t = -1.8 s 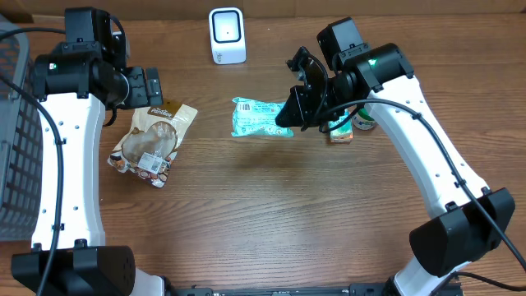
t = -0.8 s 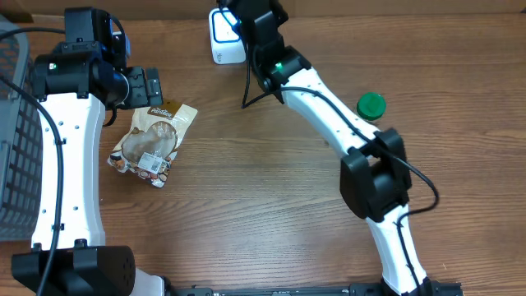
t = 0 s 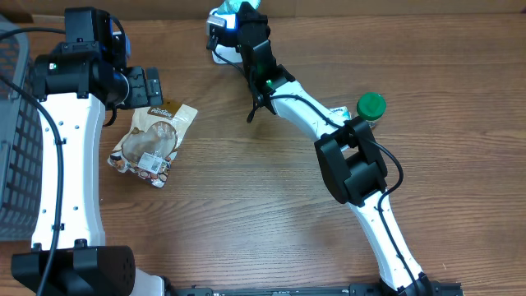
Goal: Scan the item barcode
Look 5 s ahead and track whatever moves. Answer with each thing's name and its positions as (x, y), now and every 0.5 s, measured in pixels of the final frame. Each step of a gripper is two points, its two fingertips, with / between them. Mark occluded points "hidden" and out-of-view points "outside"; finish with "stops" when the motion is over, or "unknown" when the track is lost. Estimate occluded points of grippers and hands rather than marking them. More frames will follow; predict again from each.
teal wipes packet: (238, 4) (237, 2) hidden (302, 62) (303, 110) (307, 129) (308, 129) (308, 129) (308, 129) (308, 129) hidden
robot's left gripper: (109, 100)/(156, 93) (109, 100)/(156, 93) (109, 100)/(156, 93) (108, 100)/(156, 93) (109, 100)/(156, 93) (109, 100)/(156, 92) (109, 100)/(156, 92) (109, 100)/(156, 93) (108, 100)/(156, 93) (120, 97)/(142, 95) (112, 118)/(112, 118)
robot's right gripper: (246, 7)/(246, 7) (247, 3)/(247, 3) outside (318, 62)/(318, 62) (313, 115)/(313, 115) (288, 129)/(324, 134) (213, 102)/(244, 96) (181, 125)/(202, 122) (174, 148)/(196, 140) (219, 118)/(246, 114) (215, 134)/(242, 129)

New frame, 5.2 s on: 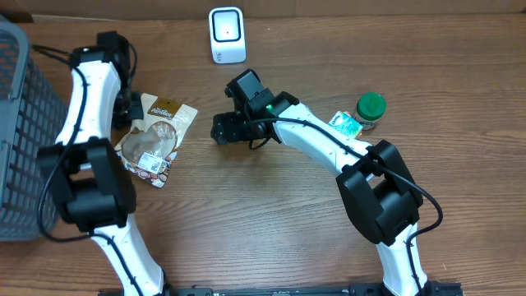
beige and brown snack pouch: (153, 141) (154, 141) (157, 141) (161, 142) (180, 144) (205, 146) stops
robot's left gripper: (120, 129)/(121, 129) (157, 133)/(157, 133) (134, 123)/(134, 122) (148, 136)/(148, 136) (180, 146)/(180, 146) (204, 147)/(205, 147) (184, 100)/(184, 100) (155, 115)/(155, 115) (163, 147)/(164, 147) (178, 172)/(178, 172) (177, 171)/(177, 171)
robot's right gripper: (217, 137)/(245, 131) (231, 137)/(260, 133) (238, 135)/(267, 133) (239, 137)/(268, 134) (241, 139)/(270, 136) (240, 139)/(271, 136) (247, 125)/(279, 119) (247, 126)/(279, 117) (247, 126)/(278, 116) (247, 126)/(278, 117) (243, 121)/(274, 111)

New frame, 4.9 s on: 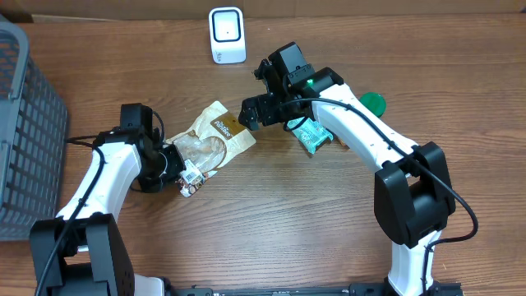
beige and brown snack pouch: (205, 147) (205, 142) (207, 139) (210, 145) (212, 149) (214, 147) (218, 144) (218, 142) (219, 140) (214, 140) (241, 129)
robot's left gripper: (178, 176)/(178, 176) (174, 161)/(174, 161) (172, 147)/(172, 147) (167, 150)/(168, 150) (167, 158)/(167, 158) (180, 133)/(181, 133) (195, 145)/(195, 145) (199, 144)/(199, 143) (200, 144)/(200, 144) (200, 144)/(200, 144) (175, 134)/(175, 134)
robot's right gripper: (243, 122)/(275, 112) (239, 120)/(271, 113) (233, 123)/(264, 114) (230, 126)/(260, 121) (240, 134)/(268, 134) (241, 133)/(269, 133) (244, 137)/(273, 137) (241, 130)/(265, 132) (218, 141)/(236, 141) (219, 142)/(226, 142) (247, 130)/(253, 131)

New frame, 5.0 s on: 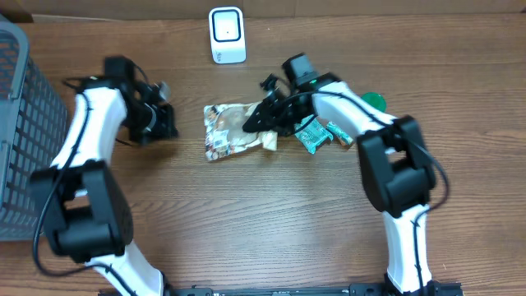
beige and brown snack pouch: (241, 129) (260, 89) (274, 61) (261, 24) (245, 12) (236, 8) (231, 12) (230, 9) (242, 4) (269, 4) (321, 29)
robot's left gripper: (175, 134)/(175, 134) (134, 120)/(153, 116) (115, 123)/(155, 116) stops
robot's right gripper: (247, 130)/(253, 131) (286, 97)/(292, 97) (292, 86)/(297, 84) (260, 3)/outside (244, 14)/(251, 9) (241, 26)/(246, 21) (241, 28)/(246, 22) (242, 23)/(245, 17) (242, 8)/(248, 3) (250, 22)/(258, 18) (327, 70)/(336, 69)

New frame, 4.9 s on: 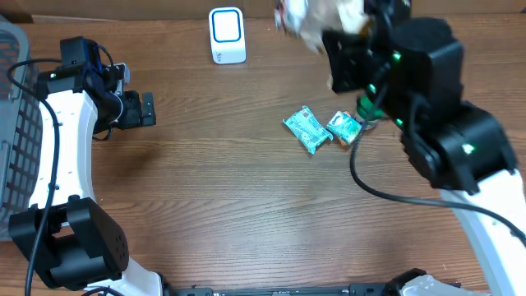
beige and brown snack pouch: (325, 15) (309, 88) (304, 122) (286, 124) stops
robot's left gripper: (114, 124)/(154, 117) (114, 124)/(154, 117) (114, 124)/(154, 117) (114, 124)/(154, 117) (114, 124)/(154, 117) (114, 124)/(154, 117) (114, 124)/(155, 117) (114, 124)/(155, 117) (114, 124)/(155, 118) (114, 124)/(155, 117) (86, 129)/(139, 125)
robot's right gripper: (331, 51)/(340, 50) (310, 116)/(318, 117) (311, 136)/(319, 138) (305, 137)/(344, 144) (352, 140)/(399, 143) (397, 128)/(451, 138) (387, 128)/(435, 125) (369, 166)/(411, 161) (367, 168)/(407, 164) stops

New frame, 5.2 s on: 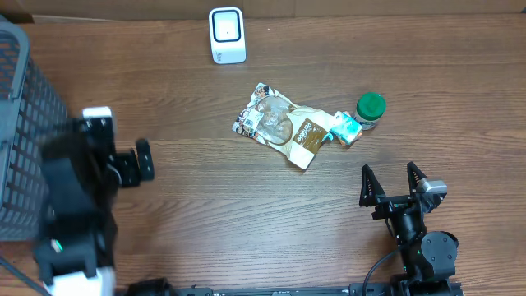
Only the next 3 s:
robot's left gripper: (90, 147)/(142, 143) (120, 162)/(169, 162) (131, 173)/(177, 174) stops

